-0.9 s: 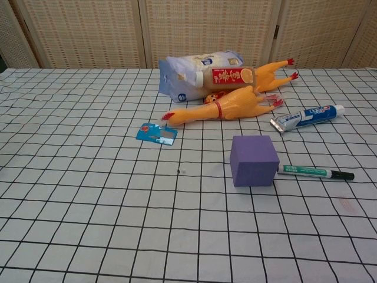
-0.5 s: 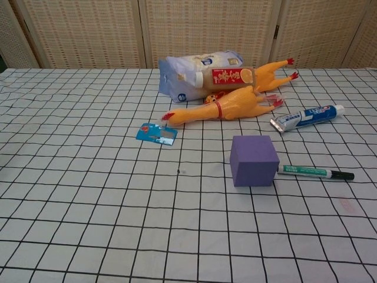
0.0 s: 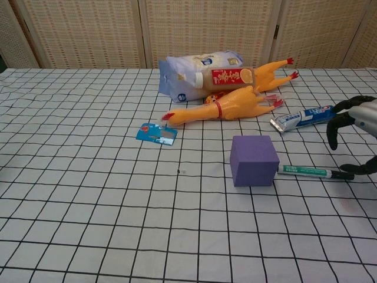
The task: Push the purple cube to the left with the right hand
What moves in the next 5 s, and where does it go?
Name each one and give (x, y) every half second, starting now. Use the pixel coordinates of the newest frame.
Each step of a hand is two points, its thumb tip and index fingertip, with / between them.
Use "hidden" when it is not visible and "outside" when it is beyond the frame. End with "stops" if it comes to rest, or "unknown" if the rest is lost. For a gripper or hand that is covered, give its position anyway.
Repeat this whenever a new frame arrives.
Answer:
purple cube: (254, 160) (254, 160) (254, 160) (254, 160) (254, 160) (254, 160) (254, 160) (236, 158) (200, 155) (170, 153) (142, 151)
green marker with black cap: (316, 172) (316, 172) (316, 172) (316, 174) (321, 176) (328, 175) (331, 158) (297, 156) (256, 151) (225, 150) (194, 147)
five-fingered robot hand: (341, 167)/(334, 149) (316, 173)/(310, 158) (303, 179)/(296, 163) (301, 180)/(296, 169) (306, 183)/(303, 172) (312, 180)/(310, 169) (314, 164)/(313, 152) (280, 163)/(277, 151) (241, 158)/(239, 146) (211, 157)/(209, 146) (180, 154)/(179, 142)

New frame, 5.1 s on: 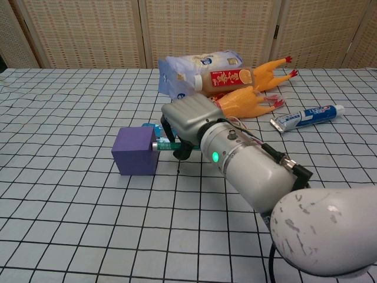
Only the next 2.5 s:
purple cube: (136, 150) (107, 149) (92, 148) stops
green marker with black cap: (188, 146) (157, 148) (146, 147) (203, 135) (335, 167) (335, 172)
five-fingered robot hand: (174, 153)/(173, 141) (144, 155)/(143, 143) (131, 154)/(131, 143) (191, 141)/(190, 130) (319, 172)/(318, 160) (340, 167)/(314, 116)

